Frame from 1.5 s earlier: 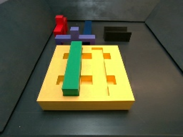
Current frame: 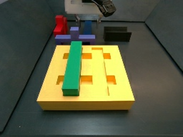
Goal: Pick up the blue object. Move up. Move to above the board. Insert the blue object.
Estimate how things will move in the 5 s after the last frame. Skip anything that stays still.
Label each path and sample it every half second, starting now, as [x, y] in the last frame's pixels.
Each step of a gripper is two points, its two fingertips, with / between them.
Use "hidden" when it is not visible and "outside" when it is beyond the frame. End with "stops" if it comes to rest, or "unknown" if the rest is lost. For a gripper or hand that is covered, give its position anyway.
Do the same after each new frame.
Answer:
long blue bar: [87, 32] [87, 32] [88, 31] [88, 31] [87, 29] [87, 16] [86, 4] hidden hidden hidden hidden
robot gripper: [80, 28]/[97, 28] [80, 32]/[97, 32] [84, 33]/[93, 33] [84, 33]/[92, 33] [83, 30]/[92, 30] [82, 16]/[92, 16] [81, 3]/[92, 3] outside outside outside outside

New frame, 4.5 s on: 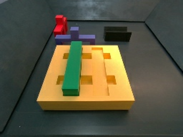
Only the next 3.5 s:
long blue bar: hidden hidden [103, 29] [101, 45] [99, 60] [98, 68] [100, 68] [101, 70]
robot gripper: outside outside [92, 25]/[112, 25] [91, 42]/[110, 42] [90, 57]/[107, 57] [89, 63]/[106, 63] [91, 63]/[107, 63] [92, 64]/[108, 64]

